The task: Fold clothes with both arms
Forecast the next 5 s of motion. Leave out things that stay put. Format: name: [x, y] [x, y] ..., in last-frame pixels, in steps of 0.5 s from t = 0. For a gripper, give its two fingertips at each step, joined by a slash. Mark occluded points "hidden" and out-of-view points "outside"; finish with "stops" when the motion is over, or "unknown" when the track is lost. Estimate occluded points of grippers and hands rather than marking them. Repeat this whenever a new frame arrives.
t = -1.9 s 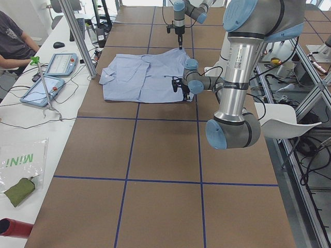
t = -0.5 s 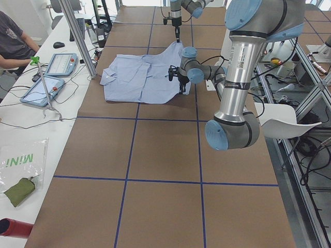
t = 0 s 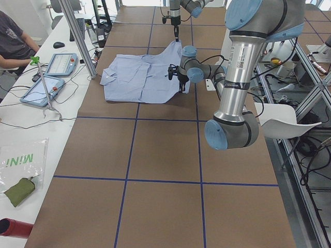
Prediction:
light blue shirt: [146, 77] [148, 74] [150, 72] [159, 70] [166, 69] [165, 71] [163, 74] [162, 75] stops
robot's left gripper: [180, 92]/[180, 92] [183, 84]/[183, 84] [189, 75]/[189, 75] [197, 68]/[197, 68] [210, 63]/[210, 63] [210, 63]/[210, 63] [195, 67]/[195, 67] [180, 75]/[180, 75] [168, 80]/[168, 80] [157, 84]/[157, 84] [153, 89]/[153, 89]
robot's right gripper: [177, 41]/[177, 41] [177, 38]/[177, 38] [182, 32]/[182, 32] [190, 27]/[190, 27] [198, 25]/[198, 25] [193, 27]/[193, 27] [181, 30]/[181, 30] [168, 34]/[168, 34] [155, 38]/[155, 38] [149, 42]/[149, 42] [150, 44]/[150, 44]

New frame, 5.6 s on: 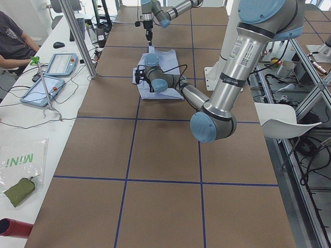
light blue shirt: [159, 75] [159, 75] [159, 75] [159, 75] [160, 75] [161, 74] [163, 72] [172, 68] [179, 65] [183, 63] [184, 62]
robot's left gripper: [152, 90]/[152, 90] [149, 92]/[149, 86] [146, 91]/[146, 80] [148, 88]/[147, 76] [148, 88]/[148, 76] [148, 88]/[148, 76] [147, 88]/[147, 76] [148, 87]/[148, 75] [148, 86]/[148, 74] [150, 84]/[150, 72] [168, 82]/[168, 71]
robot's right gripper: [151, 46]/[151, 46] [151, 45]/[152, 44] [161, 41]/[163, 39] [170, 50]/[170, 48] [172, 53]/[172, 50] [172, 53]/[172, 52] [176, 50]/[176, 50] [191, 46]/[191, 46] [206, 38]/[206, 38] [205, 37]/[204, 37] [187, 31]/[186, 32]

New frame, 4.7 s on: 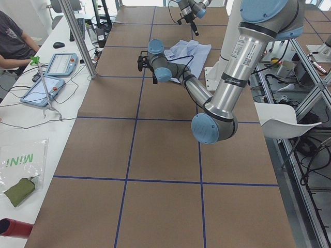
light blue shirt: [184, 62] [184, 62] [184, 62] [184, 62] [184, 62] [184, 62] [184, 62] [183, 62] [183, 62] [181, 62] [172, 67]
robot's left gripper: [154, 83]/[155, 71] [177, 82]/[175, 71] [194, 85]/[191, 75] [196, 88]/[192, 80] [195, 87]/[191, 80] [193, 88]/[190, 81] [193, 88]/[190, 82] [193, 88]/[190, 83] [192, 84]/[192, 84] [178, 83]/[178, 83] [152, 81]/[152, 80]
robot's right gripper: [199, 36]/[199, 36] [181, 27]/[181, 29] [174, 21]/[174, 23] [174, 21]/[173, 23] [174, 21]/[173, 23] [174, 21]/[173, 23] [174, 21]/[173, 23] [174, 21]/[173, 23] [173, 21]/[173, 23] [172, 20]/[172, 21] [170, 19]/[170, 21]

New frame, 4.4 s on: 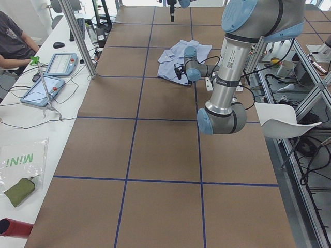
light blue shirt: [183, 61] [174, 66] [165, 71] [161, 71] [157, 72] stops
robot's left gripper: [182, 83]/[182, 83] [157, 81]/[157, 81] [134, 78]/[134, 78] [125, 75]/[125, 75] [123, 76]/[123, 76] [122, 79]/[120, 69] [128, 89]/[127, 77] [135, 93]/[134, 81] [139, 96]/[138, 84] stops
robot's right gripper: [172, 20]/[172, 22] [170, 19]/[170, 21] [169, 19]/[169, 21] [169, 19]/[169, 21] [169, 19]/[169, 20] [167, 20]/[167, 21] [164, 29]/[164, 28] [161, 43]/[162, 39] [158, 58]/[157, 50] [153, 69]/[151, 60] [157, 74]/[155, 66]

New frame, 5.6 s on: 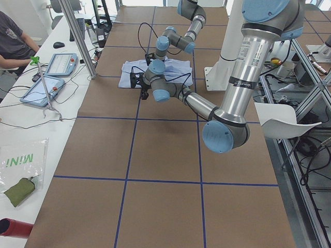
robot's left gripper: [141, 98]/[140, 85] [141, 98]/[140, 85] [141, 97]/[139, 85] [141, 96]/[139, 84] [141, 96]/[139, 84] [140, 95]/[139, 82] [140, 91]/[138, 78] [140, 90]/[139, 77] [140, 87]/[138, 74] [139, 85]/[138, 72] [139, 84]/[138, 71]
robot's right gripper: [158, 74]/[157, 71] [158, 76]/[156, 72] [158, 77]/[156, 71] [157, 74]/[157, 74] [156, 69]/[156, 69] [157, 58]/[157, 58] [157, 54]/[156, 53] [155, 56]/[153, 49] [156, 59]/[153, 51] stops

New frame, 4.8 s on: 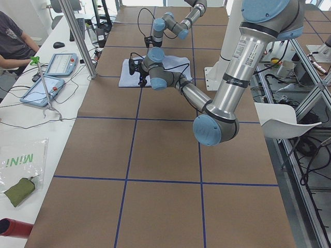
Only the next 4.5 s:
robot's left gripper: [139, 84]/[138, 71] [139, 83]/[138, 70] [139, 83]/[138, 70] [147, 81]/[145, 68] [169, 79]/[167, 67] [181, 83]/[179, 72] [187, 83]/[185, 73] [188, 82]/[186, 75] [187, 82]/[186, 77] [188, 82]/[186, 78]
robot's right gripper: [158, 59]/[155, 51] [156, 56]/[154, 48] [157, 52]/[155, 44] [160, 49]/[158, 42] [164, 47]/[162, 41] stops

